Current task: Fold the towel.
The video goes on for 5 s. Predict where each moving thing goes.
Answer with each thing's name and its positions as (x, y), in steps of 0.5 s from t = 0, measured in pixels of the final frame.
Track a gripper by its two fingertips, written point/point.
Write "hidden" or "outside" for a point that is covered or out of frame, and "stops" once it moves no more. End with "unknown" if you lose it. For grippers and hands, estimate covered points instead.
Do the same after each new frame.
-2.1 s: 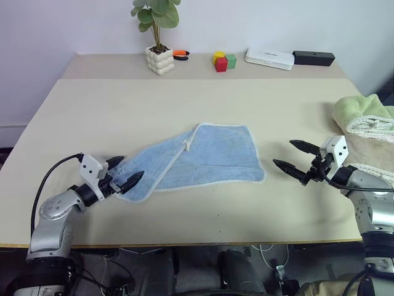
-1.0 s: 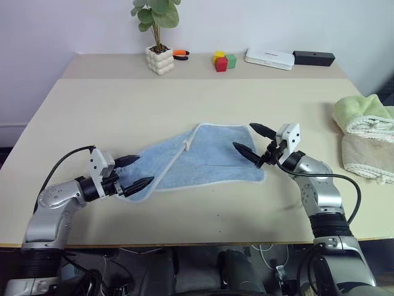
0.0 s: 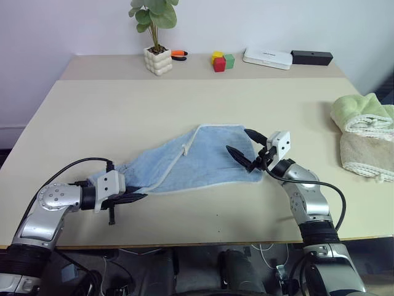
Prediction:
light blue towel: (188, 162) (185, 162) (183, 163) (183, 163) (184, 164) (181, 164) (179, 164) (177, 163) (180, 153) (183, 106) (187, 106)
left gripper: (143, 189)/(148, 195) (137, 186)/(139, 186) (131, 185)/(134, 197) (124, 186)/(127, 195) (123, 184)/(125, 185) (123, 170)/(125, 170) (121, 162)/(123, 163) (115, 154)/(117, 154) (108, 130)/(110, 131) (111, 72)/(113, 73) (111, 95)/(112, 96)
right gripper: (244, 129)/(226, 146) (241, 128)/(223, 145) (240, 128)/(222, 145) (237, 125)/(219, 143) (235, 127)/(218, 145) (234, 128)/(226, 136) (236, 129)/(234, 130) (240, 130)/(239, 131) (250, 120)/(249, 121) (255, 75)/(254, 76) (266, 93)/(265, 94)

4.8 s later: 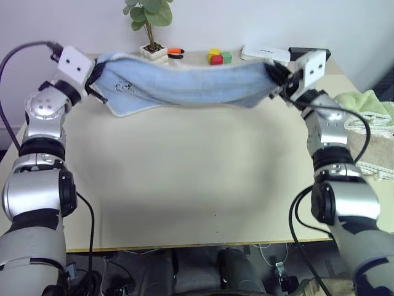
light blue towel: (184, 84) (191, 140) (190, 162) stops
left gripper: (104, 62)/(105, 64) (121, 143)/(123, 144) (110, 170)/(113, 171) (109, 152)/(112, 153) (115, 145)/(118, 147) (110, 145)/(119, 149) (105, 144)/(120, 152) (108, 129)/(117, 133) (147, 136)/(149, 137) (148, 141)/(150, 142) (121, 142)/(122, 144)
right gripper: (267, 63)/(265, 64) (265, 138)/(263, 139) (272, 166)/(270, 168) (272, 148)/(270, 149) (267, 143)/(264, 144) (269, 140)/(260, 147) (272, 138)/(256, 150) (263, 129)/(255, 136) (242, 130)/(240, 131) (241, 143)/(238, 144) (260, 141)/(257, 142)

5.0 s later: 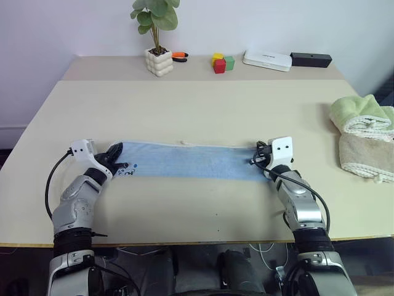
light blue towel: (190, 162) (190, 162) (189, 161) (190, 161) (188, 160) (189, 160) (209, 162) (210, 163) (202, 162) (194, 162) (191, 162)
left gripper: (121, 142)/(122, 144) (118, 133)/(137, 136) (140, 142)/(151, 159) (151, 149)/(158, 174) (147, 152)/(154, 179) (147, 156)/(154, 181) (141, 154)/(149, 178) (139, 145)/(150, 168) (138, 146)/(149, 170) (136, 150)/(149, 174) (135, 149)/(149, 175)
right gripper: (260, 141)/(257, 142) (267, 131)/(245, 136) (273, 161)/(268, 167) (271, 171)/(276, 181) (266, 160)/(272, 176) (266, 159)/(269, 165) (290, 167)/(291, 171) (283, 153)/(283, 156) (254, 156)/(254, 158) (221, 165)/(220, 167) (208, 168)/(207, 170)

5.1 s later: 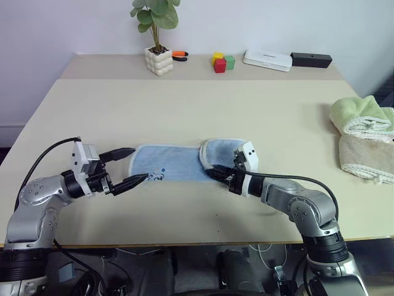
light blue towel: (191, 162) (192, 162) (190, 163) (189, 163) (190, 163) (189, 163) (191, 163) (191, 163) (193, 162) (211, 160) (220, 160)
left gripper: (135, 149)/(149, 175) (139, 147)/(152, 171) (140, 146)/(153, 171) (140, 147)/(153, 170) (133, 147)/(148, 165) (139, 166)/(142, 168) (137, 175)/(135, 183) (139, 165)/(135, 179) (139, 165)/(137, 169) (174, 155)/(175, 157) (213, 158)/(213, 160)
right gripper: (207, 168)/(206, 170) (223, 134)/(208, 145) (222, 137)/(214, 142) (214, 148)/(212, 150) (220, 136)/(206, 161) (231, 139)/(220, 166) (231, 140)/(222, 168) (231, 139)/(221, 167) (236, 142)/(226, 170) (275, 147)/(263, 174) (280, 150)/(265, 175)

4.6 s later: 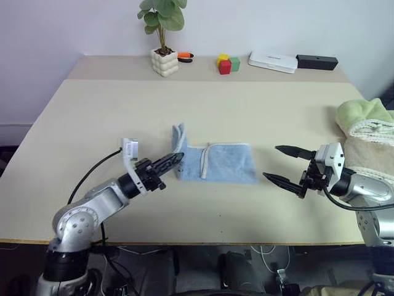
light blue towel: (214, 160) (221, 160) (227, 160) (228, 160) (229, 160) (229, 160) (228, 162) (230, 162) (227, 161) stops
left gripper: (183, 153)/(183, 155) (220, 159)/(221, 161) (251, 167)/(252, 168) (232, 151)/(236, 152) (214, 135)/(220, 136) (209, 131)/(211, 132) (215, 140)/(217, 141) (213, 142)/(215, 142) (193, 139)/(203, 142) (175, 141)/(183, 162) (166, 151)/(170, 177)
right gripper: (275, 147)/(263, 173) (281, 151)/(266, 176) (287, 155)/(270, 180) (271, 144)/(257, 162) (255, 133)/(243, 145) (243, 130)/(241, 132) (244, 144)/(241, 146) (249, 146)/(247, 147) (268, 139)/(255, 139) (259, 149)/(262, 153) (244, 163)/(251, 171)

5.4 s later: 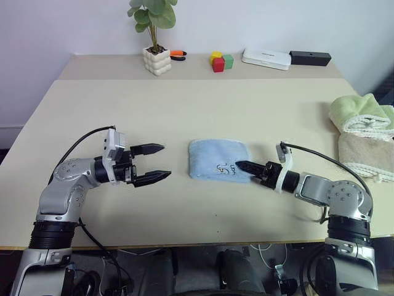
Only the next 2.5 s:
light blue towel: (220, 160) (225, 153) (273, 151) (299, 150) stops
left gripper: (164, 147)/(171, 172) (166, 144)/(174, 169) (175, 137)/(183, 162) (183, 134)/(191, 158) (183, 138)/(192, 163) (183, 139)/(193, 163)
right gripper: (235, 163)/(245, 173) (241, 153)/(246, 157) (282, 159)/(285, 163) (303, 163)/(305, 167) (306, 156)/(309, 168) (324, 152)/(321, 166)

